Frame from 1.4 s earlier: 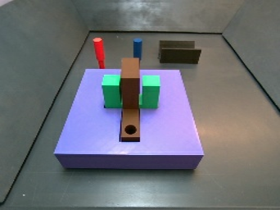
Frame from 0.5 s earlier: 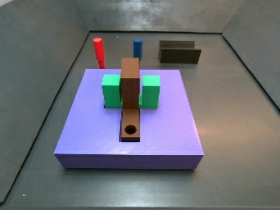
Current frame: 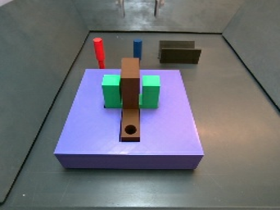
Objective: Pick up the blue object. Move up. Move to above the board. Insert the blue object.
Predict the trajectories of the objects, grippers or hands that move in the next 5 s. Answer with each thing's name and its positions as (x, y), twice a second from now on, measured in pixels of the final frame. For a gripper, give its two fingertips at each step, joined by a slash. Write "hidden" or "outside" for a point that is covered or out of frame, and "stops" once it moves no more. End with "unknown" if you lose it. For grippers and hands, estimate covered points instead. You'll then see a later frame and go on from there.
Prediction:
blue hexagonal peg: (137, 53) (137, 53) (137, 53) (138, 53) (138, 53) (137, 52) (138, 51) (138, 32) (137, 13) hidden hidden
gripper: (155, 16)/(124, 17) (155, 34)/(123, 34) (155, 49)/(124, 49) (148, 53)/(129, 53) (144, 52)/(131, 52) (143, 52)/(130, 52) (145, 53)/(131, 54) (145, 36)/(130, 36) outside outside outside

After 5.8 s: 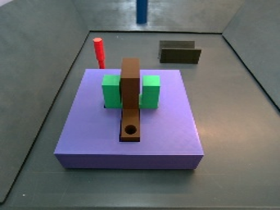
blue hexagonal peg: (142, 4) (145, 31) (125, 73) (126, 86) (126, 93) (131, 99) (129, 102) (129, 109) (132, 116) (131, 118) (130, 119)
gripper: outside (162, 22)/(126, 23) (139, 72)/(109, 71) (140, 87)/(112, 85) (139, 92)/(112, 90) (144, 99)/(118, 96) (142, 102)/(116, 99) (144, 110)/(120, 106) (144, 116)/(121, 112) (144, 118)/(121, 113) (142, 122)/(119, 116)

